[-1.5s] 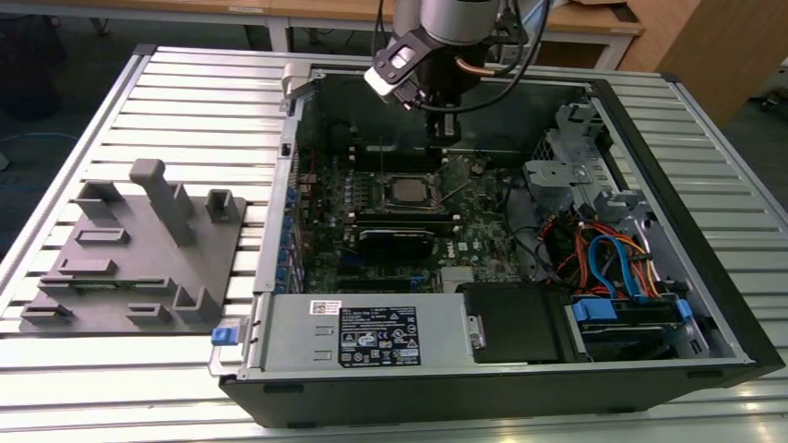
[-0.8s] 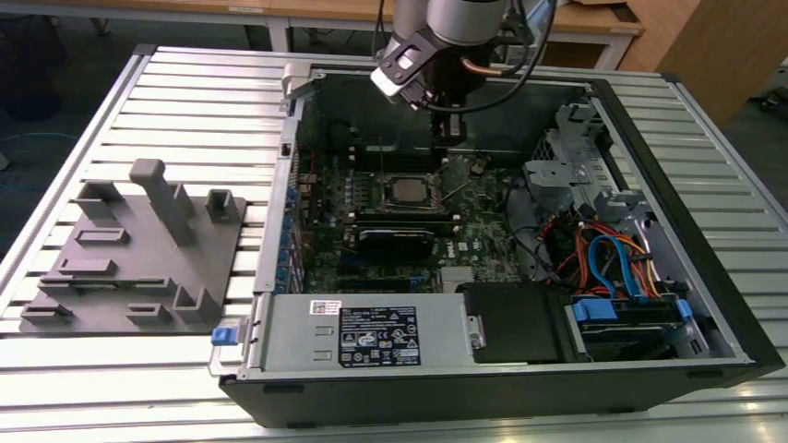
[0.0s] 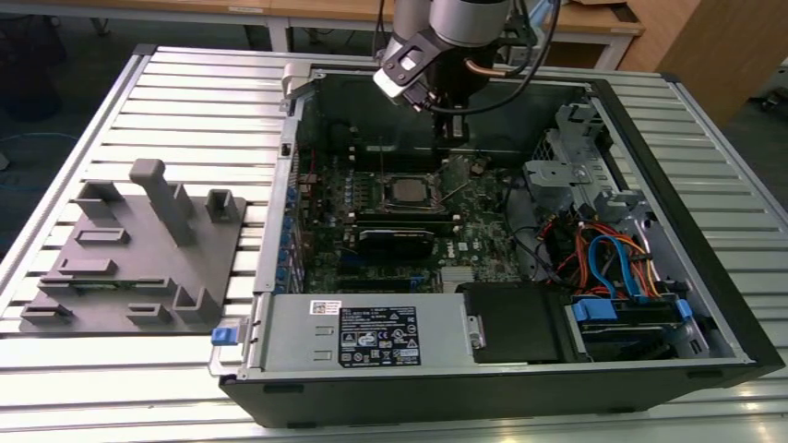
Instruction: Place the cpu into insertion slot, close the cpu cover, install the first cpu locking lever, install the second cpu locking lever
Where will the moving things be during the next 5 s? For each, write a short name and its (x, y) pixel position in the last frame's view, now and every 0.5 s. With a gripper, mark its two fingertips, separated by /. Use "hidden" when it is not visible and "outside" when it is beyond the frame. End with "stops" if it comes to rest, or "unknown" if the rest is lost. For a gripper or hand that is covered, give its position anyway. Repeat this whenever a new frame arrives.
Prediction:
gripper: (437, 167)/(437, 167) (443, 167)/(443, 167) (449, 167)/(449, 167) (456, 167)/(456, 167) (461, 167)/(461, 167) (465, 168)/(465, 168) (466, 168)/(466, 168) (466, 168)/(466, 168) (471, 168)/(471, 168) (476, 169)/(476, 169) (476, 172)/(476, 172)

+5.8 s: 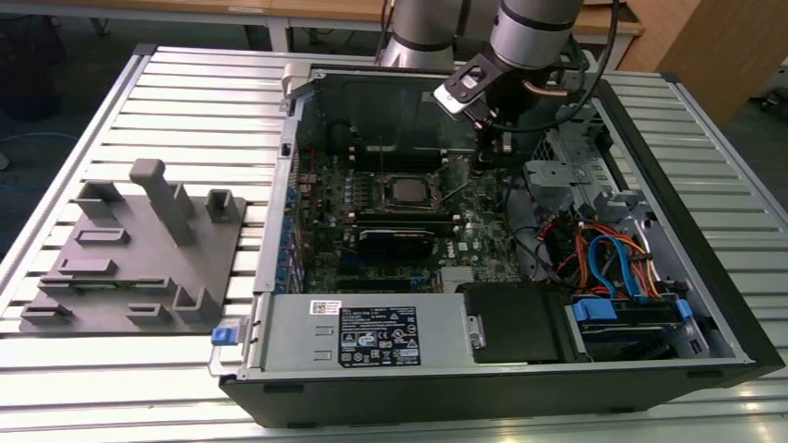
metal CPU socket cover: (453, 177) (453, 177) (453, 177) (451, 176) (448, 175) (444, 174) (440, 174) (436, 174) (433, 174) (422, 178) (412, 187)
gripper: (477, 177)/(477, 177) (475, 180)/(475, 180) (474, 181)/(474, 181) (469, 181)/(469, 181) (464, 180)/(464, 180) (459, 180)/(459, 180) (455, 180)/(455, 180) (450, 180)/(450, 180) (447, 180)/(447, 180) (444, 180)/(444, 180) (440, 181)/(440, 181)

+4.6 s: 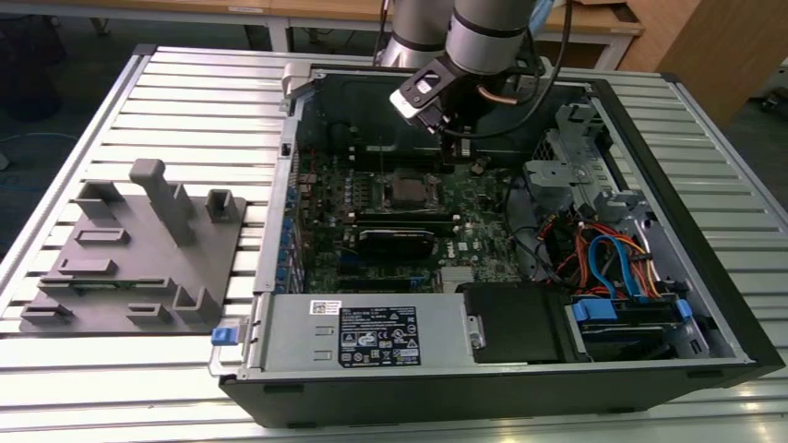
gripper: (443, 180)/(443, 180) (438, 181)/(438, 181) (428, 182)/(428, 182) (418, 184)/(418, 184) (410, 186)/(410, 186) (401, 188)/(401, 188) (396, 191)/(396, 191) (395, 193)/(395, 193) (395, 195)/(395, 195) stops

